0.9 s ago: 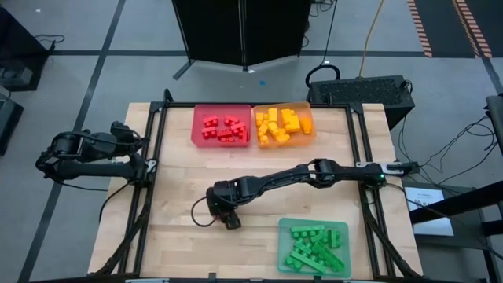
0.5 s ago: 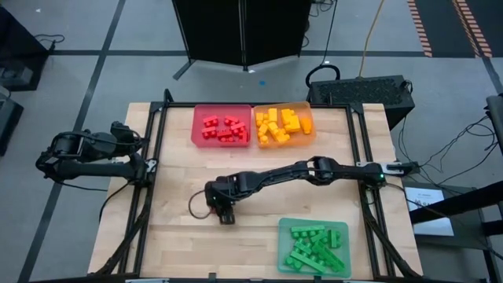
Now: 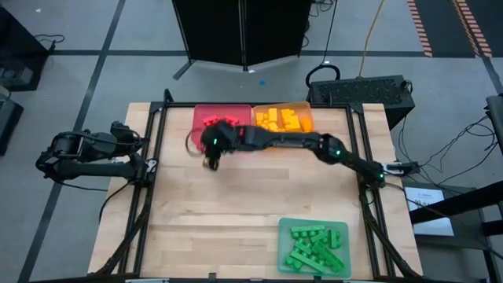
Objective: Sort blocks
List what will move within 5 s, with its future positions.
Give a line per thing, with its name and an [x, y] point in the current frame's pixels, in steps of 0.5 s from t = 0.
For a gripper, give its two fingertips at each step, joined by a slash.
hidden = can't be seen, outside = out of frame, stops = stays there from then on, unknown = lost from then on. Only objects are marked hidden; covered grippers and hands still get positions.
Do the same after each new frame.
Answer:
robot's left gripper: [149, 141]/[149, 141] [149, 141]/[149, 141] [148, 139]/[148, 139] [155, 136]/[155, 136] [131, 124]/[131, 124] [103, 118]/[103, 118] [116, 125]/[116, 125] [157, 146]/[157, 146] [172, 156]/[172, 156] [194, 170]/[194, 170] [195, 177]/[195, 177]
robot's right gripper: [204, 155]/[207, 148] [220, 122]/[225, 117] [222, 125]/[233, 116] [229, 119]/[237, 102] [325, 123]/[330, 100] [337, 142]/[342, 124] [331, 162]/[330, 145] [325, 171]/[325, 154] [320, 174]/[320, 157] [318, 177]/[318, 160] [314, 181]/[315, 164]

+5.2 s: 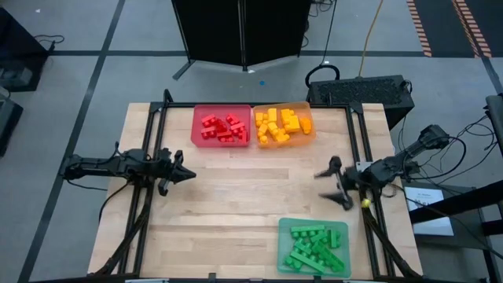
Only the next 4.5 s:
robot's right gripper: [316, 192]/[313, 174] [337, 212]/[325, 195] [335, 213]/[323, 196] stops

